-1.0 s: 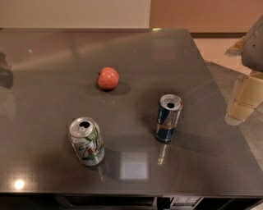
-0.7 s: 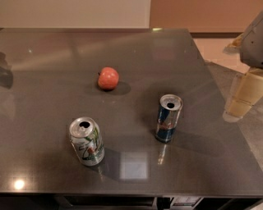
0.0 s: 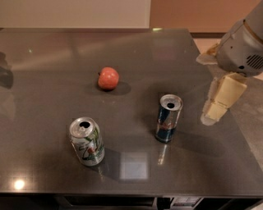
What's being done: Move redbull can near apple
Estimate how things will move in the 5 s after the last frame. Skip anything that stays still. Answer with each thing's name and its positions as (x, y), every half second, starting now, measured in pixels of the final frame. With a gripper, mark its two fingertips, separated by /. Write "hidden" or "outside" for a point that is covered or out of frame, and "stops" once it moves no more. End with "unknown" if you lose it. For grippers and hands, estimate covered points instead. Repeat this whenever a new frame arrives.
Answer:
blue and silver Red Bull can: (168, 119) (168, 119) (168, 119) (168, 119) (165, 112) (156, 99) (139, 82) (128, 76) (122, 75) (122, 76) (123, 77)
robot gripper: (206, 123)/(197, 60) (189, 133)/(178, 70) (178, 142)/(166, 78) (168, 131)/(163, 94) (162, 118)/(159, 92) (153, 102)/(151, 79) (136, 82)/(136, 61) (124, 75)/(127, 56) (116, 73)/(121, 55) (116, 75)/(121, 57) (117, 77)/(122, 59)

